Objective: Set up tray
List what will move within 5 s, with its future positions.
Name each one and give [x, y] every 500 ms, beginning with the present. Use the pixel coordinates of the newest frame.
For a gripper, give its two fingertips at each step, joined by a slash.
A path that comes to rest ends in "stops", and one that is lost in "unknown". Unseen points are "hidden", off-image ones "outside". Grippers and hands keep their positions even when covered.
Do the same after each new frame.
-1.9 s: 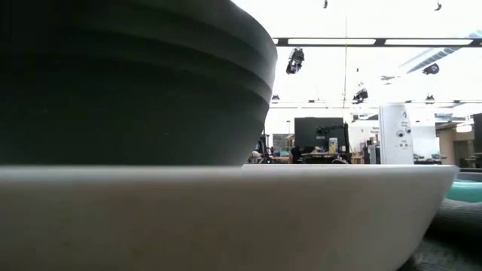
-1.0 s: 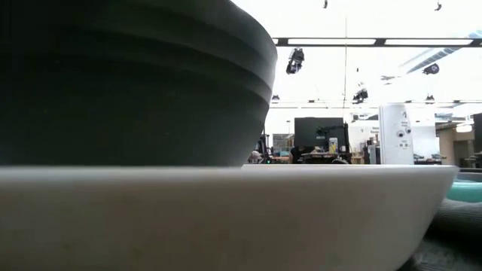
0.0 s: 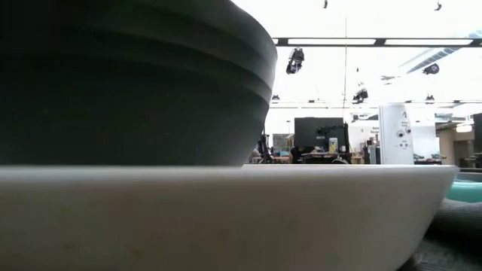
metal utensil with teal handle: hidden hidden hidden hidden [468, 96] [445, 98] [432, 118] [435, 146] [437, 163] [439, 169] [439, 169]
robot's right gripper: outside outside outside outside outside [446, 85]/[447, 86] [438, 122]/[439, 123] [459, 160]/[461, 161] [457, 175]/[465, 181] [440, 145]/outside [464, 108]/outside

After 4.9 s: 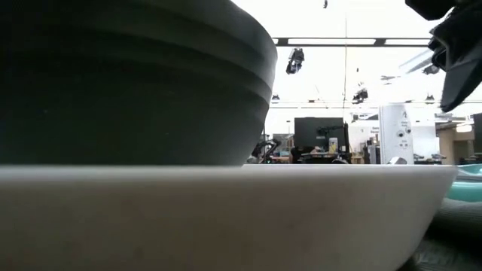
robot's right gripper: [446, 115]/outside outside outside outside outside outside outside outside outside outside outside

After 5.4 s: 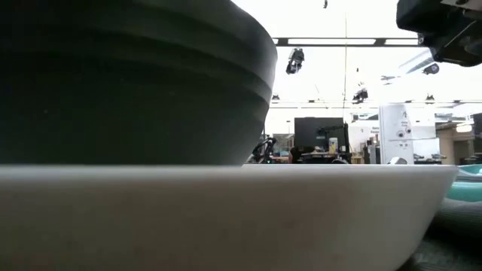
metal utensil with teal handle: [439, 169] [433, 170] [428, 170] [422, 170] stops
teal tray: [452, 188] [448, 187] [445, 187] stops
robot's left gripper: [127, 91]/[127, 91] [127, 91]/[127, 91] [127, 91]/[127, 91] [127, 90]/[127, 90] [127, 91]/[127, 91] [127, 91]/[127, 91] [127, 91]/[127, 91] [127, 89]/[127, 89] [127, 86]/[127, 86] [127, 85]/[127, 85] [124, 81]/[124, 81]
robot's right gripper: outside outside outside outside outside outside [451, 139]/outside [326, 58]/[329, 65] [317, 58]/[317, 58] [377, 63]/[377, 63] [377, 71]/[377, 71]

